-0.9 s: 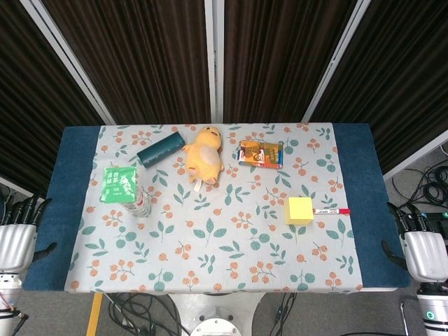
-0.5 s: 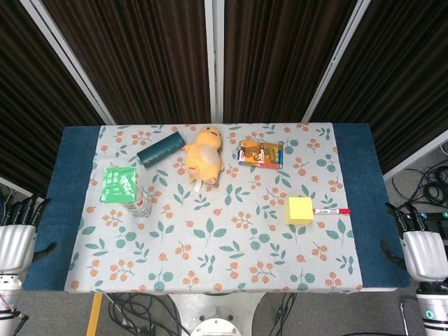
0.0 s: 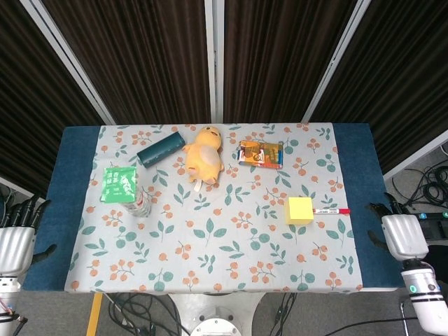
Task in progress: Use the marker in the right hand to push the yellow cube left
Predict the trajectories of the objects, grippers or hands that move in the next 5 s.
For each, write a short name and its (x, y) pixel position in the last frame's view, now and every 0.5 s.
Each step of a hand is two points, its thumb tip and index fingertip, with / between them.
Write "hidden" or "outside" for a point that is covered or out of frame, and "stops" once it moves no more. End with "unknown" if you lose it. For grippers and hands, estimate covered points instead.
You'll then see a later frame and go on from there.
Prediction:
yellow cube: (299, 211) (299, 211) (299, 211) (299, 211) (299, 211) (294, 211) (270, 216) (259, 226) (246, 234) (224, 234) (206, 234)
red and white marker: (331, 211) (331, 211) (331, 211) (331, 211) (331, 211) (326, 212) (302, 211) (292, 222) (279, 232) (256, 233) (238, 230)
right robot hand: (369, 230)/(369, 204) (346, 216)/(342, 202) (335, 217)/(331, 207) (333, 216)/(330, 208) (335, 215)/(333, 208) (330, 215)/(328, 209) (306, 214)/(303, 207) (297, 225)/(293, 219) (286, 234)/(281, 228) (265, 235)/(261, 229) (246, 231)/(242, 225)

